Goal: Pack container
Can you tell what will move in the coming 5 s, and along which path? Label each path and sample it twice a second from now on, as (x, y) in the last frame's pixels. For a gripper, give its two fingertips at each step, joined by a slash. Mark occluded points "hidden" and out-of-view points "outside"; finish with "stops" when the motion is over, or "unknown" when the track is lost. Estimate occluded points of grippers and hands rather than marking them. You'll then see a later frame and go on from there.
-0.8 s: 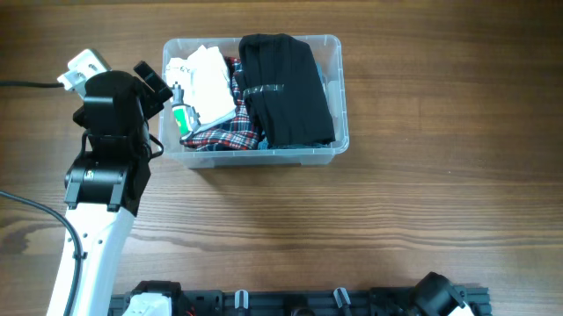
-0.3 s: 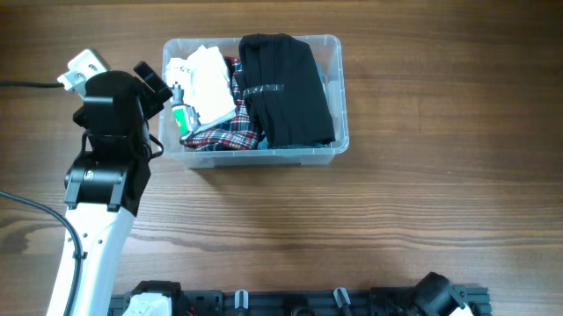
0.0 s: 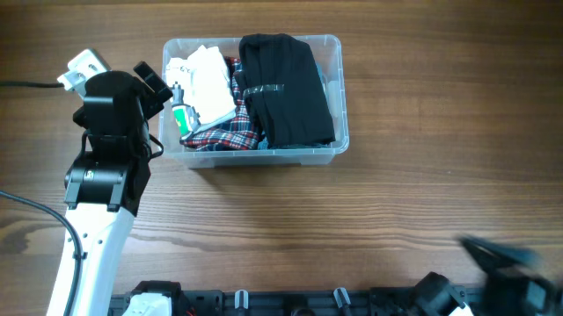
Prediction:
robot's left gripper: (100, 96)/(143, 66) (100, 96)/(143, 66) (100, 96)/(143, 66) (100, 96)/(143, 66) (100, 96)/(143, 66) (100, 96)/(143, 66) (100, 96)/(143, 66) (100, 96)/(143, 66) (101, 98)/(144, 68) (95, 161)/(138, 132) (110, 187)/(148, 164)
robot's right gripper: (434, 308)/(455, 232) (399, 190)/(398, 181) (392, 179)/(396, 186) (383, 172)/(406, 158) (377, 169)/(426, 153) (377, 172)/(425, 157) (388, 168)/(438, 156) stops

